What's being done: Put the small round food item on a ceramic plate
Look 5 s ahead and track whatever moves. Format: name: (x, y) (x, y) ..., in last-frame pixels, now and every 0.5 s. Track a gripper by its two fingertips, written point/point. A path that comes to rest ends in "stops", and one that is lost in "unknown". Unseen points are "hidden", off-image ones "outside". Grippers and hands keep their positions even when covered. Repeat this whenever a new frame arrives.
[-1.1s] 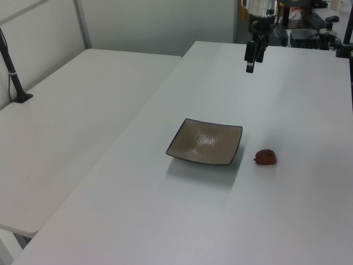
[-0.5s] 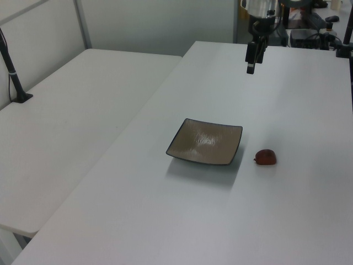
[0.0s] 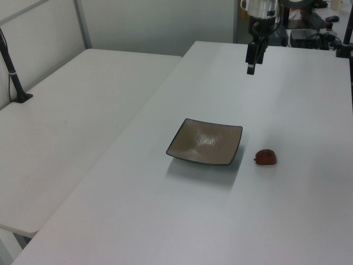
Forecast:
small dark red fruit: (266, 157) (266, 157) (266, 157) (266, 157) (266, 157) (266, 157) (266, 157) (263, 152) (252, 135) (233, 122) (215, 126)
gripper: (259, 66)/(252, 76) (260, 68)/(253, 79) (261, 94)/(258, 107) (261, 116)/(260, 130) (262, 130)/(261, 145) (261, 145)/(261, 161) (262, 158)/(263, 169) (262, 160)/(262, 167) (249, 139)/(249, 146) (229, 122)/(228, 127) (211, 127)/(207, 133)

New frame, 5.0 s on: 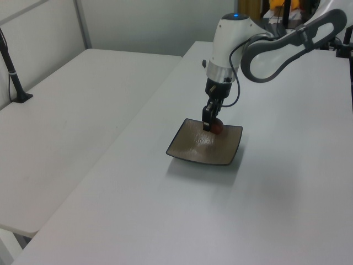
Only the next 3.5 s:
small dark red fruit: (215, 126) (205, 144) (212, 142) stops
gripper: (211, 128)/(207, 133) (213, 123)/(204, 136) (230, 114)/(222, 129) (259, 86)/(254, 101) (266, 68)/(258, 77) (266, 67)/(258, 76) (270, 60)/(262, 70) (271, 58)/(263, 69)

